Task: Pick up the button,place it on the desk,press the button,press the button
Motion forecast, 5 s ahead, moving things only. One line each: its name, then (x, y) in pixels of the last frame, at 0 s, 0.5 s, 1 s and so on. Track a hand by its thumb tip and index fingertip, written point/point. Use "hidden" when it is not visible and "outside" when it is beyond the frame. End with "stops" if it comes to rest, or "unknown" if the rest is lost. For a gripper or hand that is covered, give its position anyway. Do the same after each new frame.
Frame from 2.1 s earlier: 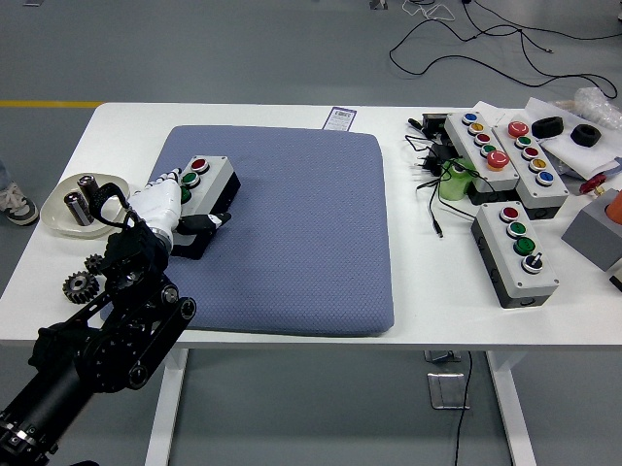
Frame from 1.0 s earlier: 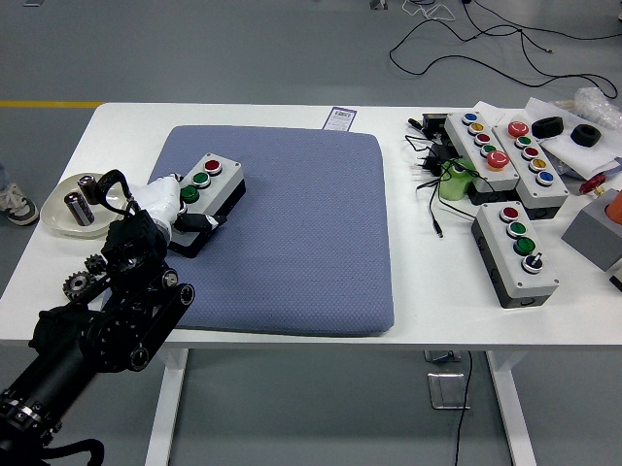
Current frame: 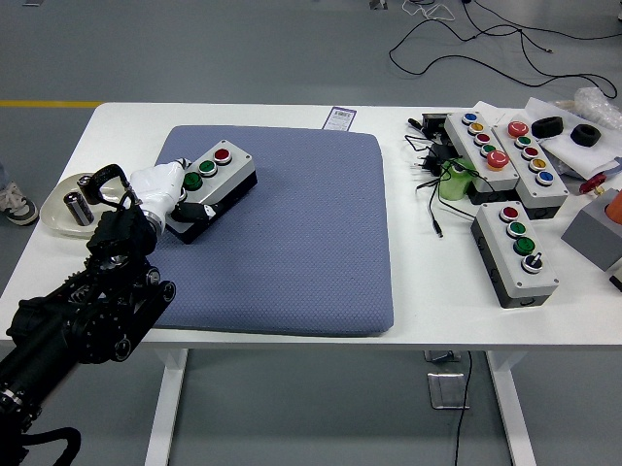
grey push-button box: (208, 190) (232, 184) (257, 209) (263, 228) (263, 238) stops
white and black robot hand: (221, 208)/(190, 163) (236, 207)/(221, 154) (250, 232)/(256, 176) (256, 251)/(267, 195) (257, 261)/(270, 205) (257, 262)/(270, 204) (260, 241)/(265, 183) (267, 175)/(249, 152) (279, 203)/(269, 204) (285, 214)/(274, 211) (281, 222)/(271, 217)

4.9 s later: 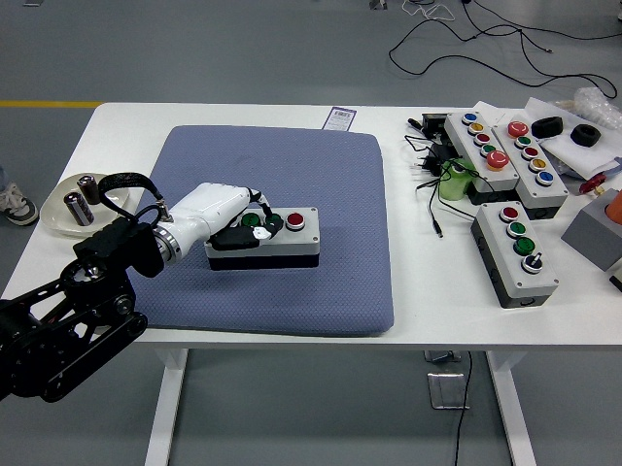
white and black robot hand: (280, 220)/(270, 217) (285, 223)/(274, 218) (298, 222)/(287, 217) (315, 226)/(303, 218) (309, 230)/(297, 220) (290, 208)/(281, 203) (229, 125)/(232, 140) (146, 90)/(166, 104) (106, 91)/(135, 99) (97, 88)/(127, 96) (97, 86)/(127, 94)

